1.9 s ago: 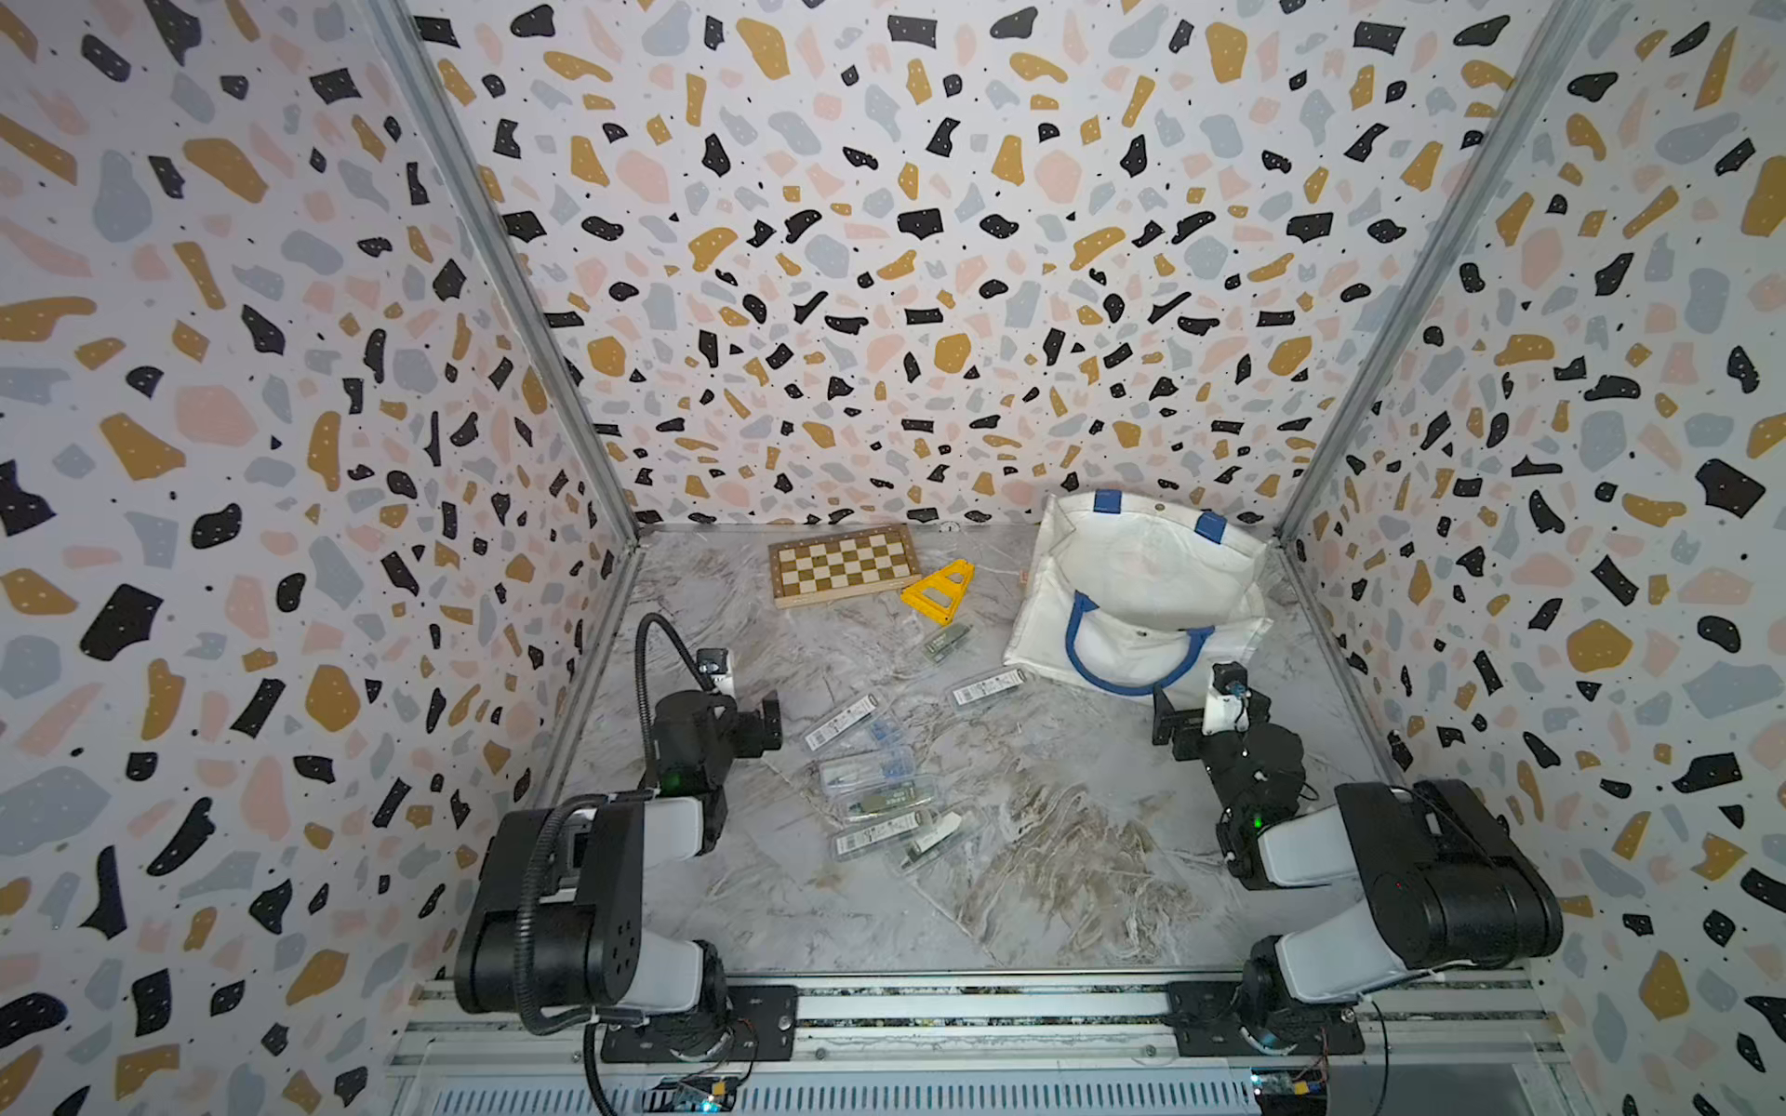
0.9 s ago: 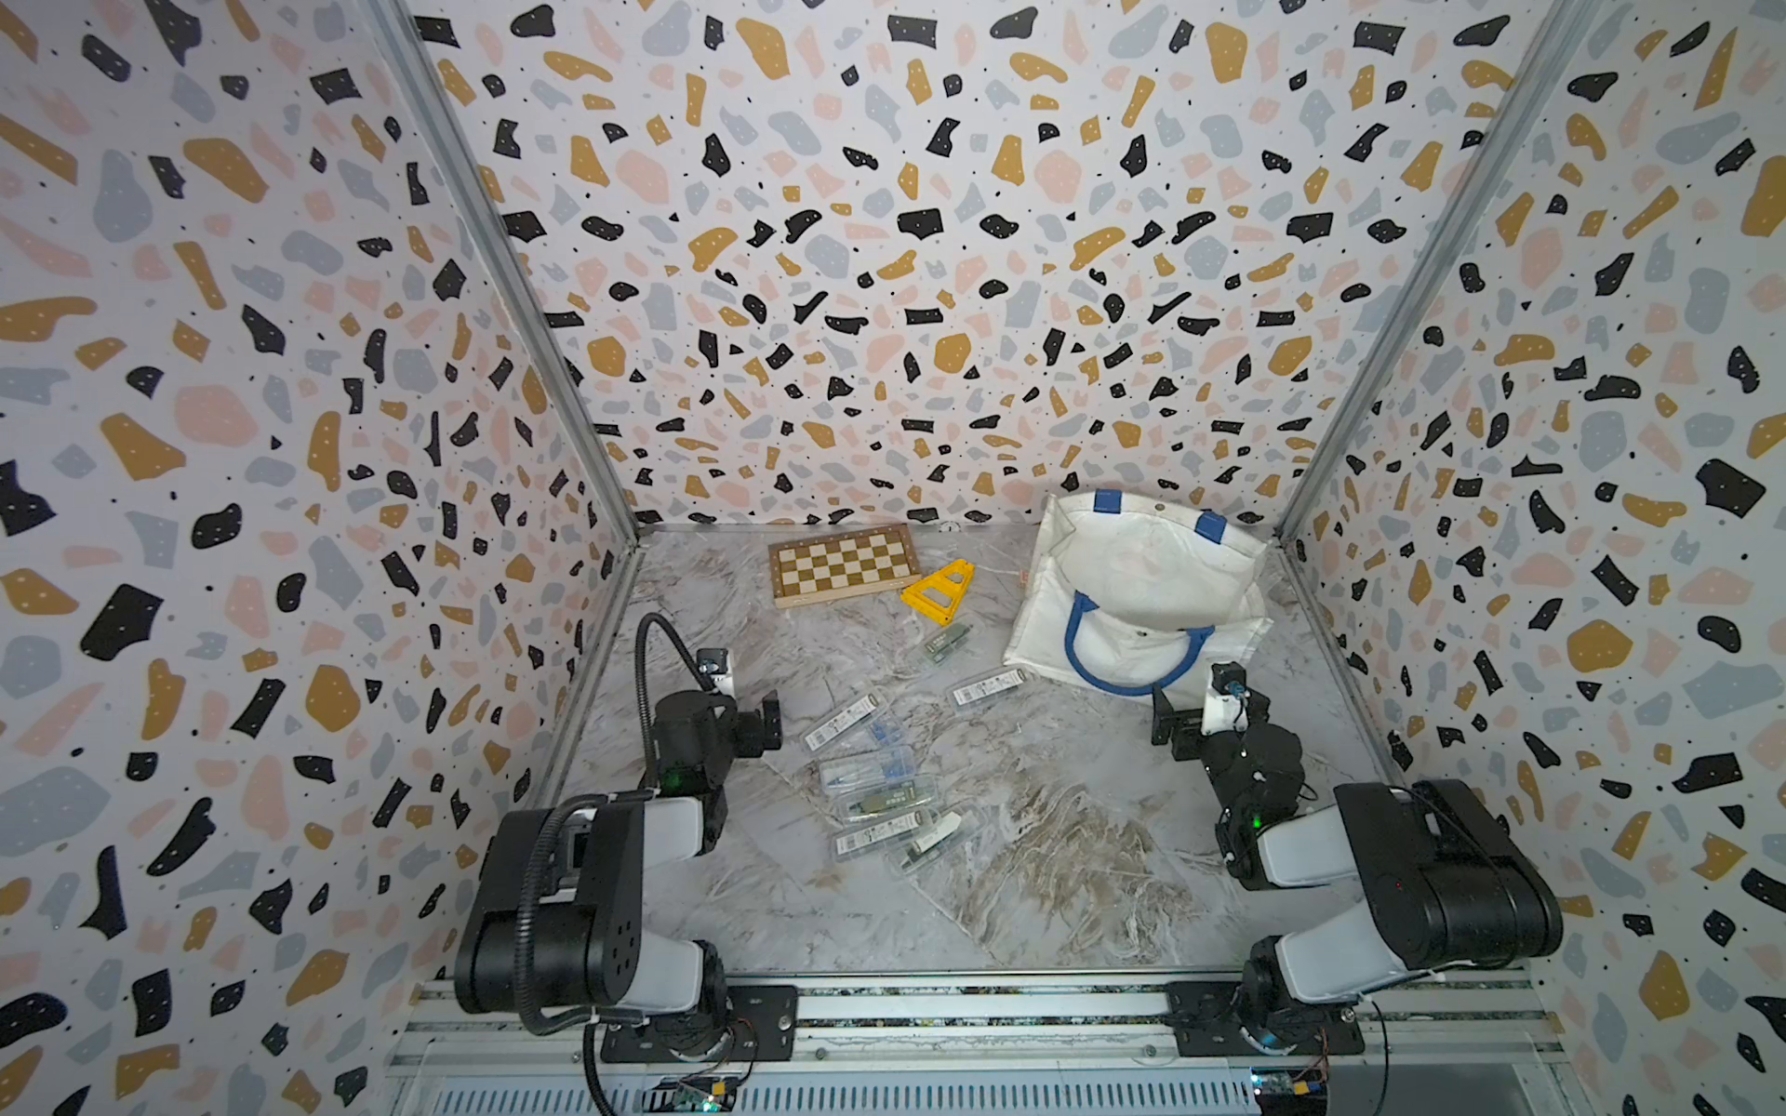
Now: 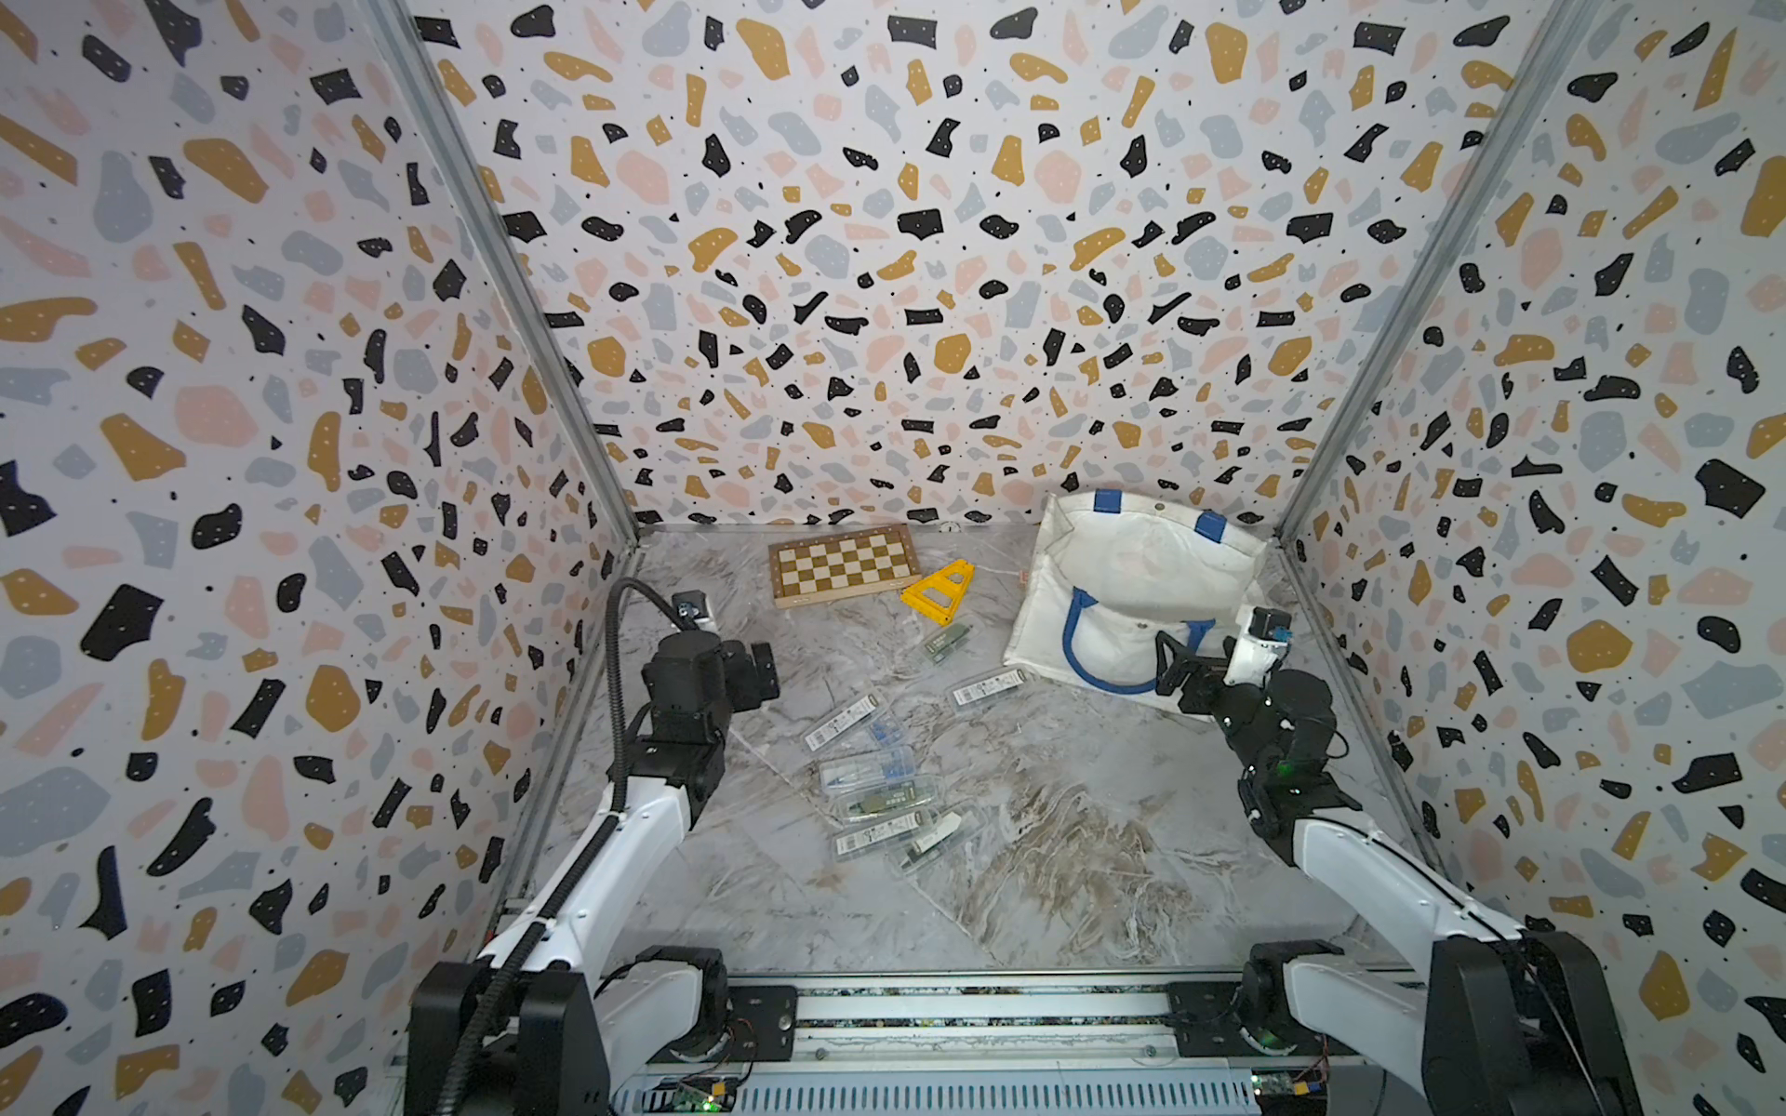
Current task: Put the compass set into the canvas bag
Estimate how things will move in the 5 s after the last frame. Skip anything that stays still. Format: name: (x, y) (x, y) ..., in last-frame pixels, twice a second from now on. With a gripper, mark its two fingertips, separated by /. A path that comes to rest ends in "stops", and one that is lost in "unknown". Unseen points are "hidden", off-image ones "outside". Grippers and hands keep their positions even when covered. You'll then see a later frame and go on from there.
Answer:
slim clear case with white label: (840, 723) (840, 723) (840, 723) (840, 723) (844, 717) (865, 710) (899, 712) (934, 714) (941, 714) (967, 641) (1099, 516)
left gripper: (765, 644)/(776, 686) (845, 703)/(834, 748) (845, 717)/(851, 751) (840, 721)/(849, 747) (841, 719)/(852, 739) (858, 716)/(869, 733) (888, 722)/(899, 738) (918, 727)/(929, 744) (924, 726)/(939, 747) (924, 728)/(947, 748) (927, 737)/(955, 754)
right gripper: (1161, 633)/(1158, 684) (1063, 728)/(1088, 776) (1035, 759)/(1072, 809) (1011, 775)/(1045, 821) (986, 771)/(1021, 815) (968, 742)/(1001, 783) (959, 722)/(986, 753) (950, 702)/(971, 723) (949, 700)/(962, 713) (982, 624)/(993, 638) (1111, 519)/(1118, 536)

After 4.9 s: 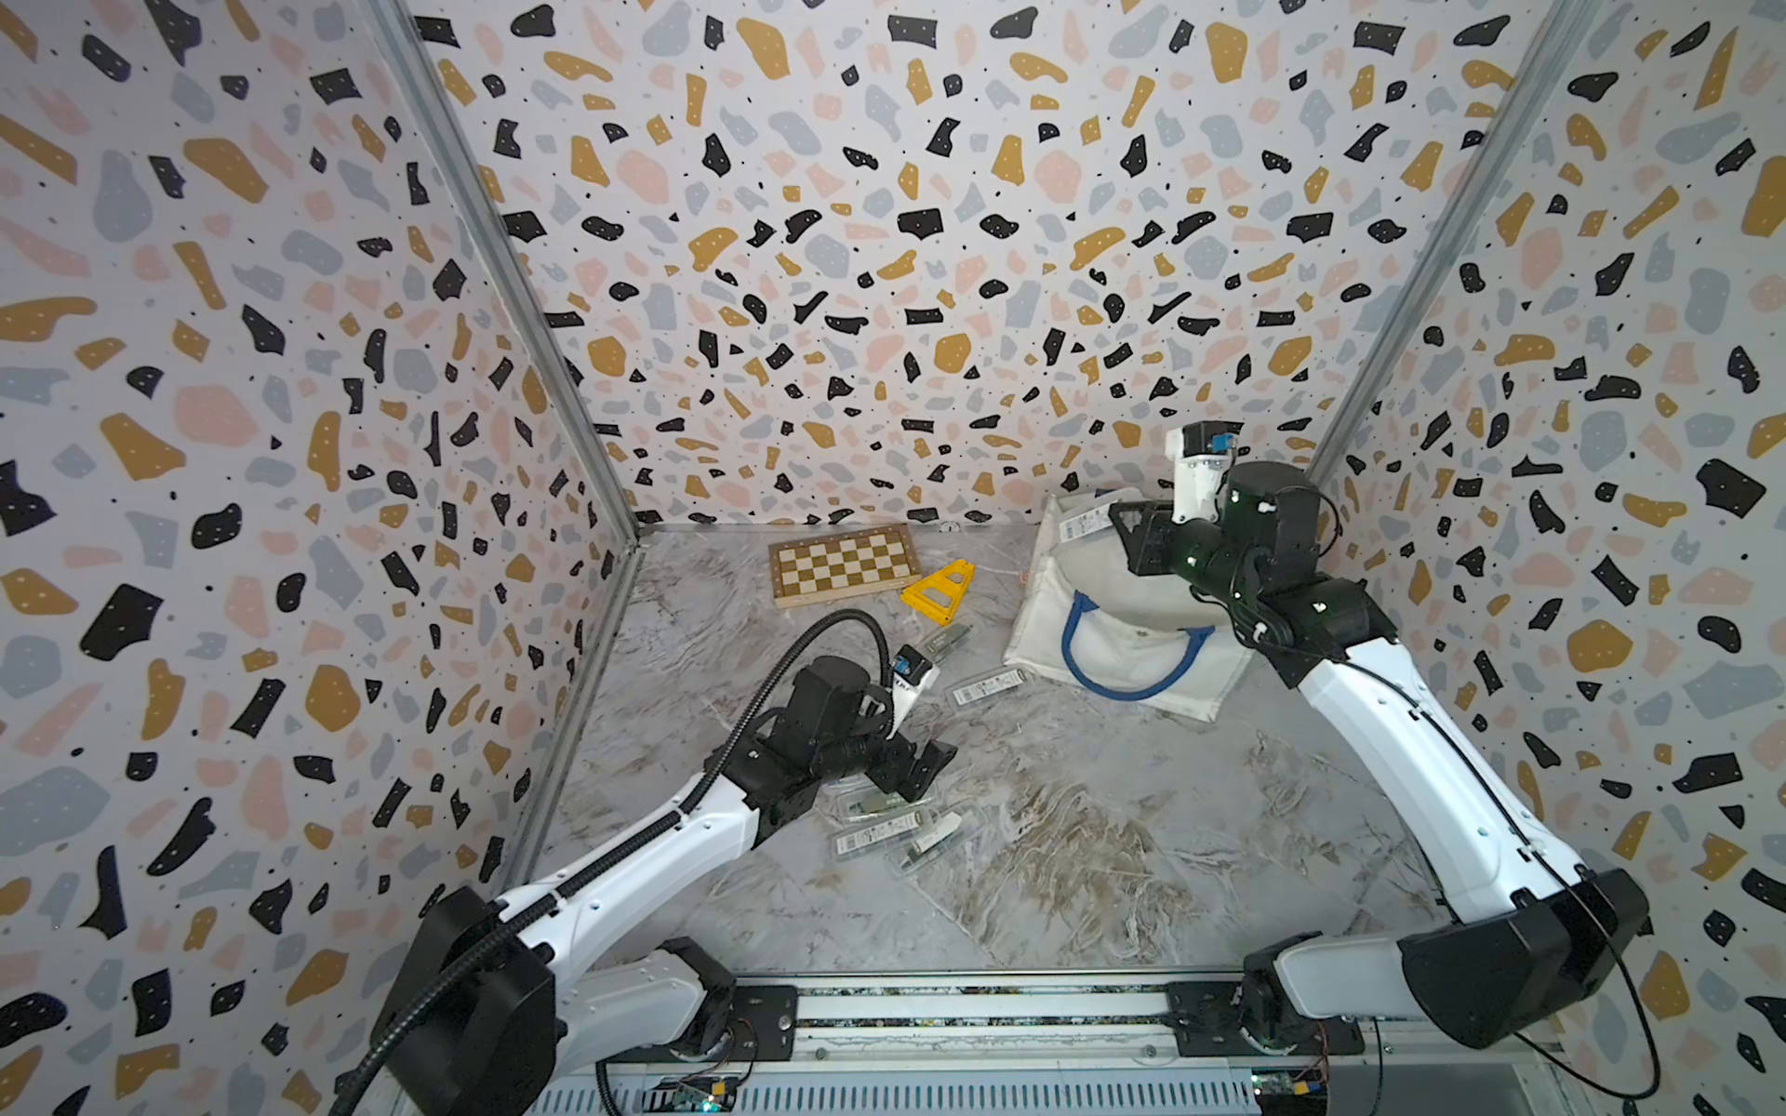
left gripper: (927, 737)/(954, 753) (927, 739)/(957, 756) (927, 739)/(957, 756) (908, 744)/(929, 764) (891, 750)/(905, 773) (884, 761)/(898, 787) (878, 764)/(893, 791) (876, 756)/(891, 782) (874, 748)/(890, 773) stops
right gripper: (1108, 508)/(1116, 525) (1122, 564)/(1125, 583) (1108, 583)/(1111, 605) (1117, 557)/(1120, 584) (1114, 540)/(1119, 572) (1060, 564)/(1079, 602) (1022, 582)/(1050, 624) (1011, 594)/(1039, 634) (999, 605)/(1027, 644) stops

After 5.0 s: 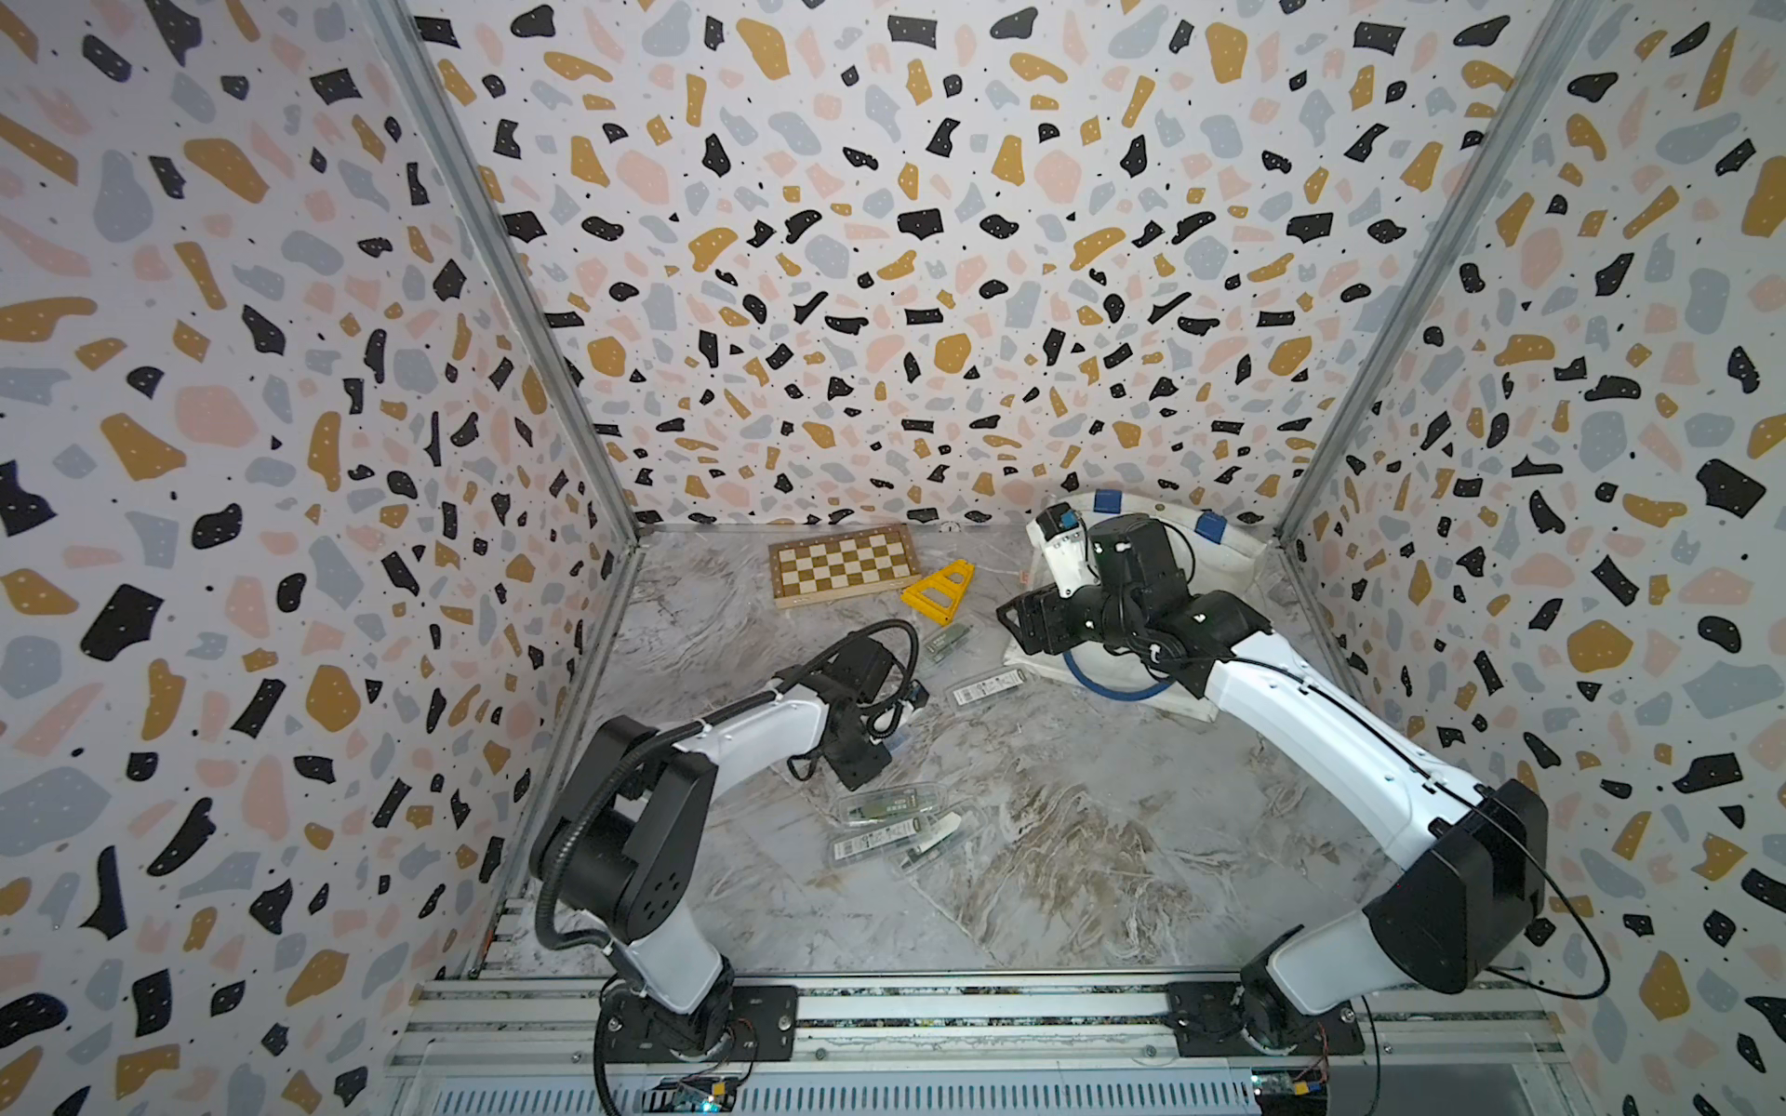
clear case with blue compass: (879, 748) (911, 721) (927, 712) (929, 707) (948, 687) (1006, 581) hidden hidden hidden hidden hidden
left gripper: (865, 756)/(879, 773) (897, 736)/(914, 751) (908, 732)/(925, 745) (910, 727)/(929, 743) (910, 731)/(935, 746) (910, 742)/(938, 754) (910, 749)/(938, 761) stops
right gripper: (996, 608)/(1024, 647) (959, 650)/(990, 682) (929, 687)/(953, 714) (926, 699)/(939, 715) (941, 676)/(954, 690) (1004, 569)/(1018, 586) (1111, 525)/(1118, 546) (1144, 568)/(1147, 589) (1126, 593)/(1129, 618) (1119, 561)/(1122, 590) (1117, 521)/(1121, 553)

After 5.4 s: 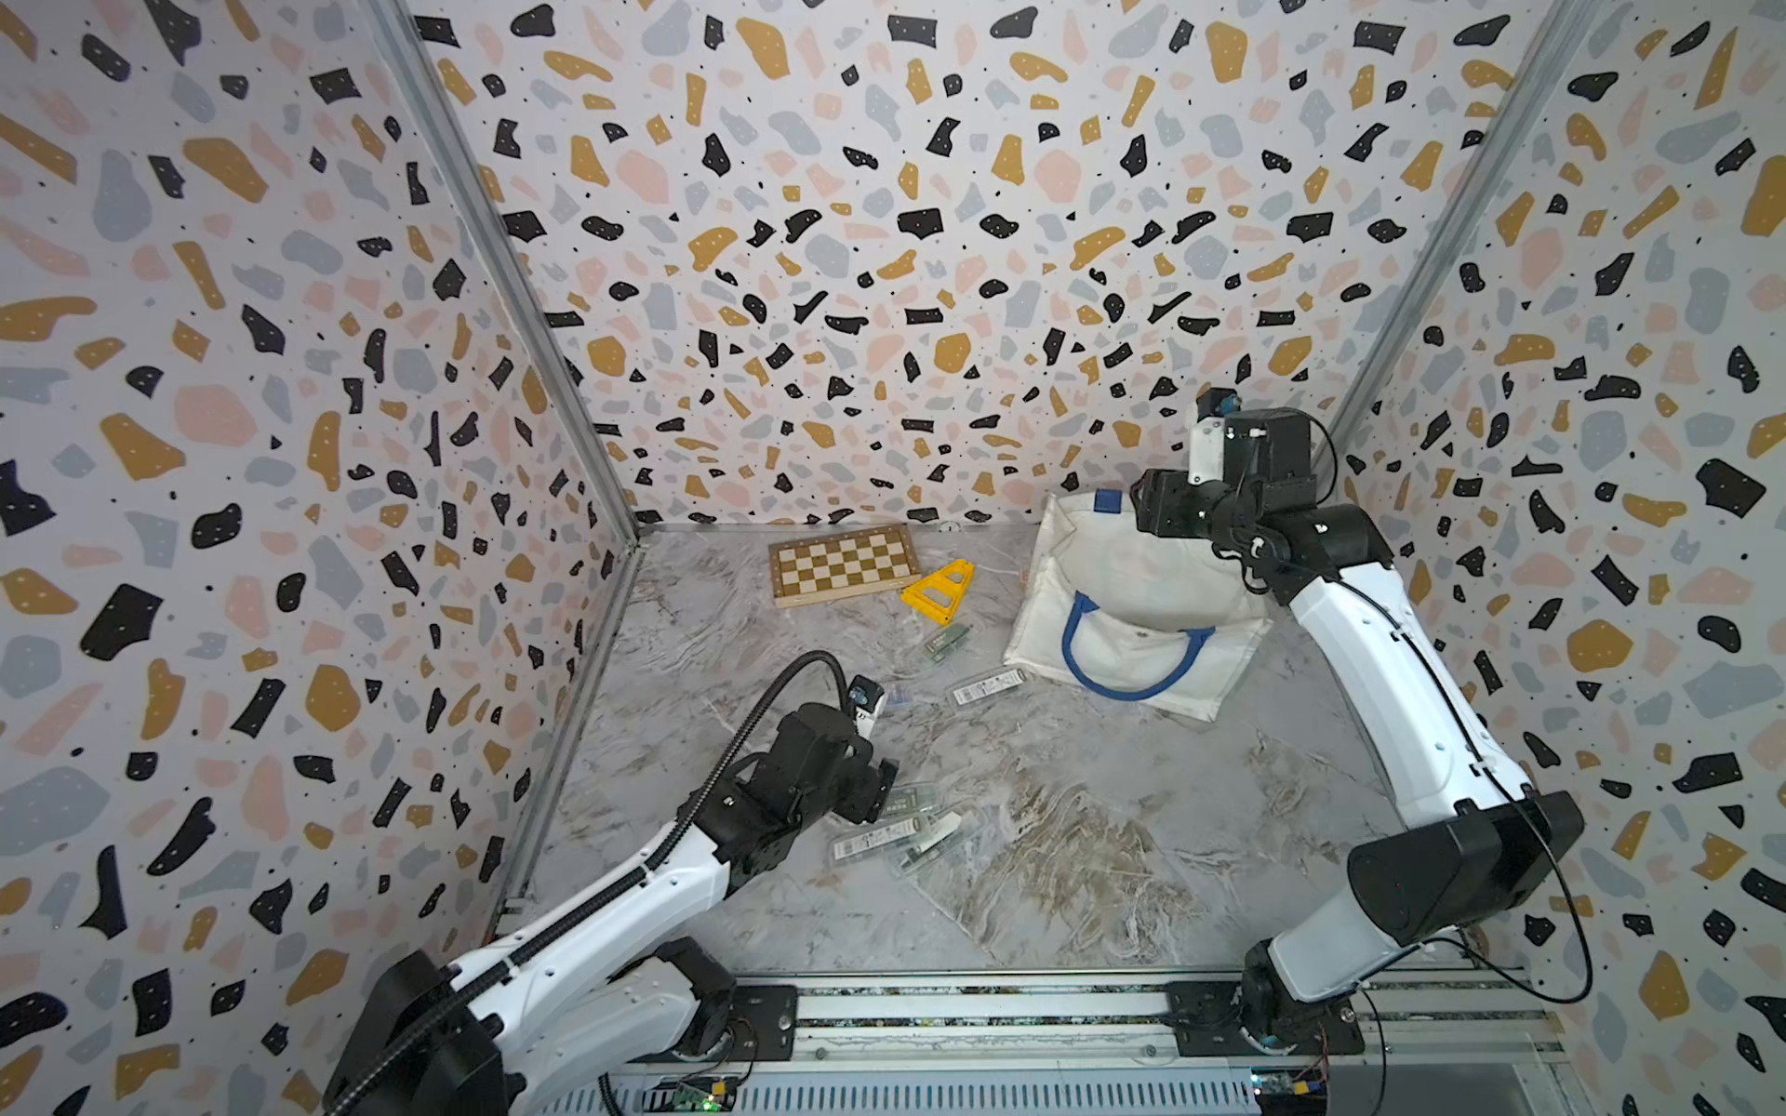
slim clear compass case: (874, 837) (874, 837) (874, 837) (874, 837) (875, 836) (876, 829) (910, 759) (931, 729) (935, 723) (936, 718) (948, 696)
left gripper: (879, 759)/(899, 773) (882, 767)/(899, 792) (891, 802)/(906, 836) (894, 822)/(909, 858) (889, 819)/(905, 843) (884, 810)/(898, 826) (898, 759)/(914, 772) (908, 737)/(925, 750) stops
right gripper: (1133, 485)/(1139, 522) (991, 561)/(1019, 608) (991, 638)/(1020, 680) (990, 686)/(1020, 726) (988, 690)/(1019, 732) (988, 692)/(1019, 734) (974, 701)/(1019, 740) (933, 721)/(974, 751) (924, 721)/(954, 744) (925, 717)/(947, 734) (937, 692)/(953, 707)

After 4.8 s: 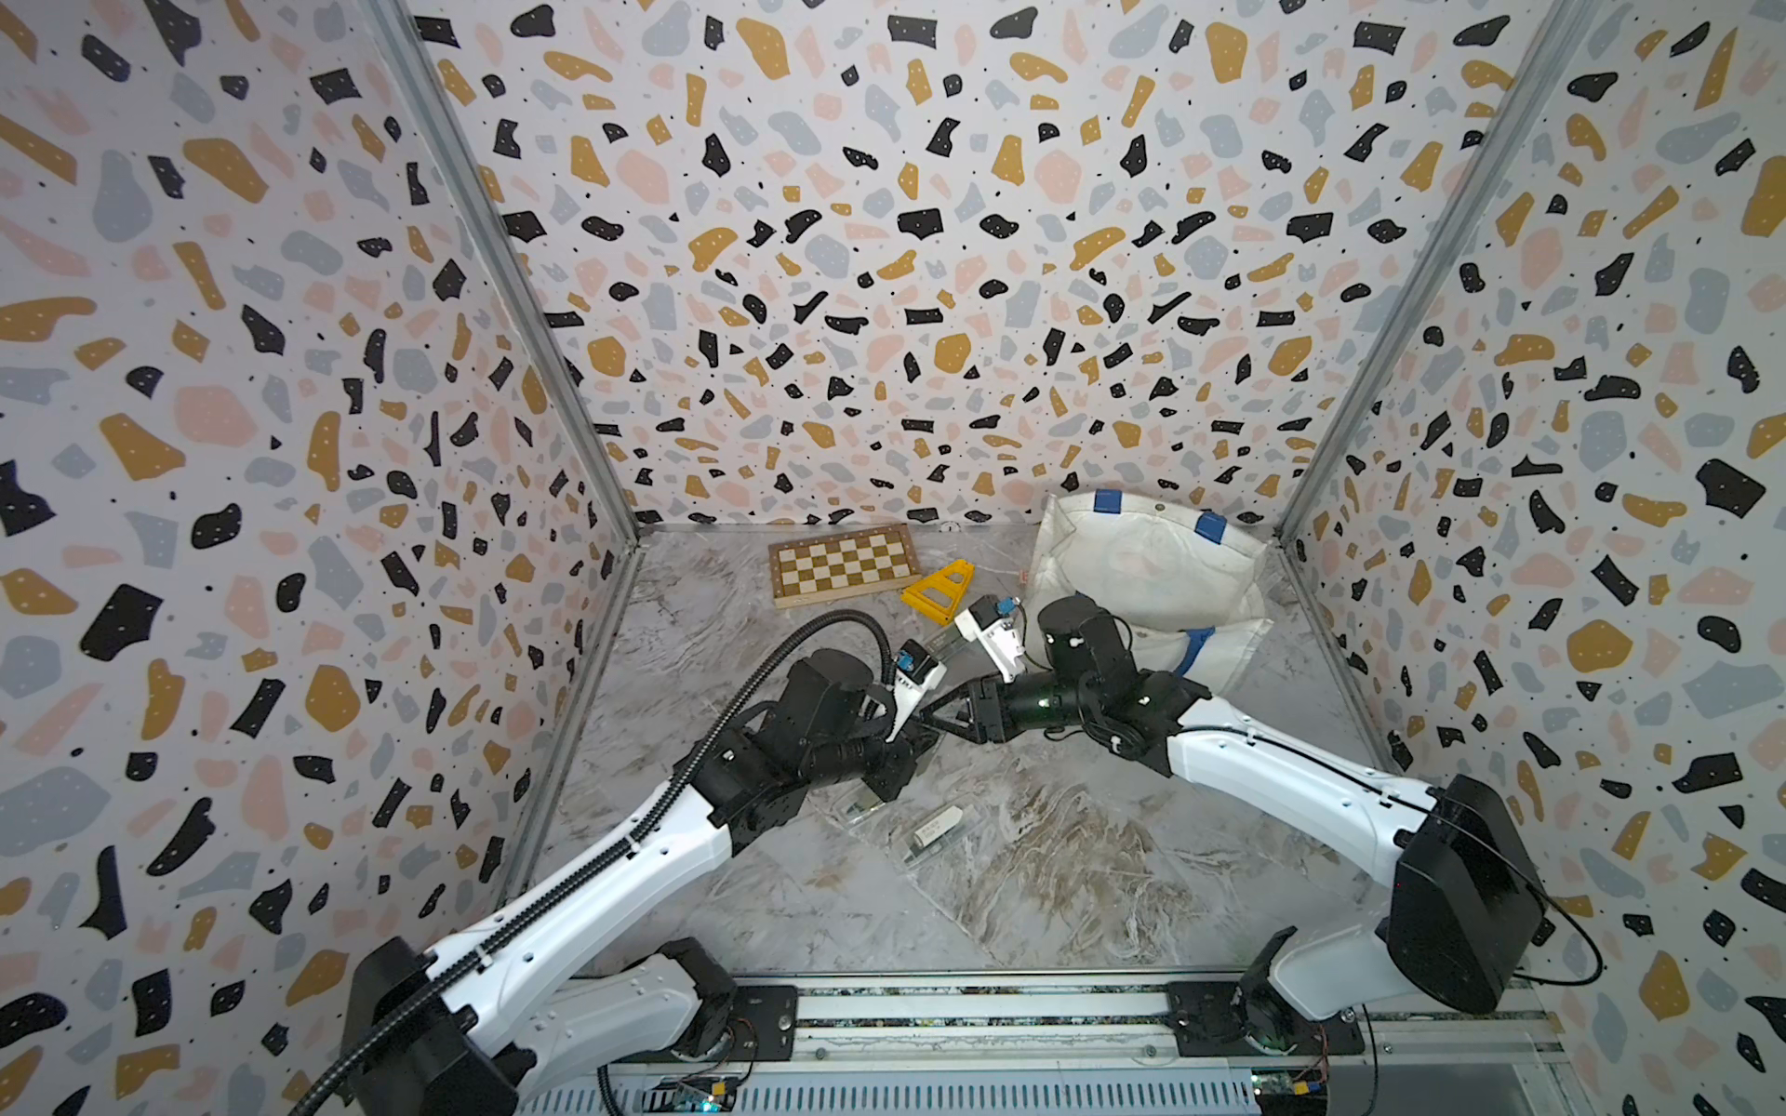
slim clear compass case: (938, 714) (963, 670) (1083, 519) (1125, 544) hidden hidden hidden hidden hidden hidden hidden
left gripper: (912, 725)/(935, 742) (904, 731)/(935, 742) (899, 737)/(924, 751) (896, 739)/(918, 756) (896, 739)/(918, 756) (896, 740)/(918, 757) (896, 744)/(918, 762) (892, 762)/(913, 785) (880, 777)/(897, 808) stops
right gripper: (927, 714)/(943, 728) (952, 658)/(968, 675) (1077, 494)/(1091, 516) (1112, 523)/(1118, 545) (1081, 542)/(1087, 563) (1065, 536)/(1070, 565) (1074, 498)/(1077, 532) (1102, 493)/(1107, 534) (1086, 525)/(1099, 571) (1054, 555)/(1078, 605) (1047, 568)/(1074, 620)

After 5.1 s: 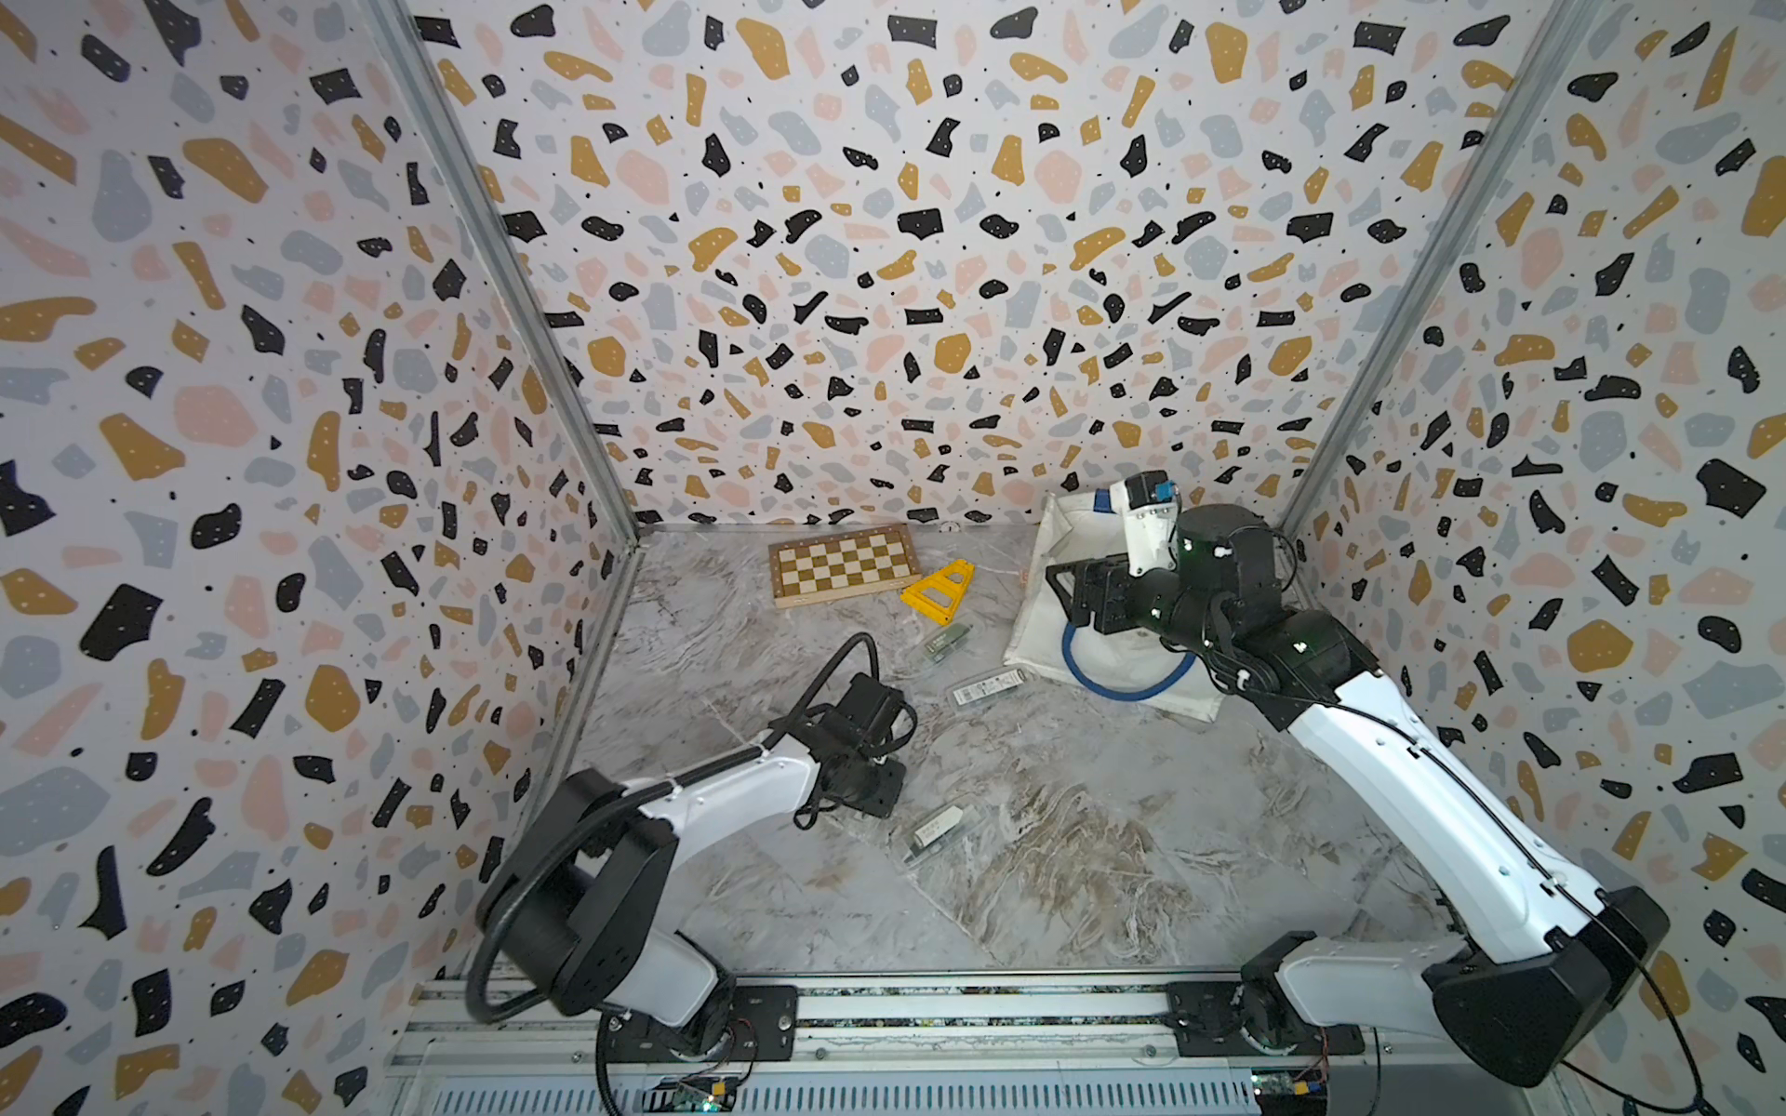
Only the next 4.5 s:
clear case with green compass: (868, 801) (883, 756) (902, 711) (933, 670) (964, 628) (1065, 557) (1131, 559) hidden hidden hidden
left gripper: (876, 787)/(890, 806) (881, 759)/(901, 774) (886, 737)/(912, 748) (894, 737)/(923, 749) (901, 737)/(933, 750) (904, 745)/(938, 761) (909, 757)/(939, 777) (918, 778)/(941, 804) (921, 801)/(941, 829) (926, 816)/(947, 845)
right gripper: (1046, 569)/(1074, 622) (971, 633)/(1005, 672) (915, 677)/(952, 704) (942, 642)/(971, 665) (969, 608)/(989, 626) (1070, 541)/(1082, 561) (1134, 540)/(1139, 561) (1122, 577)/(1125, 598) (1118, 567)/(1123, 597) (1124, 542)/(1131, 579)

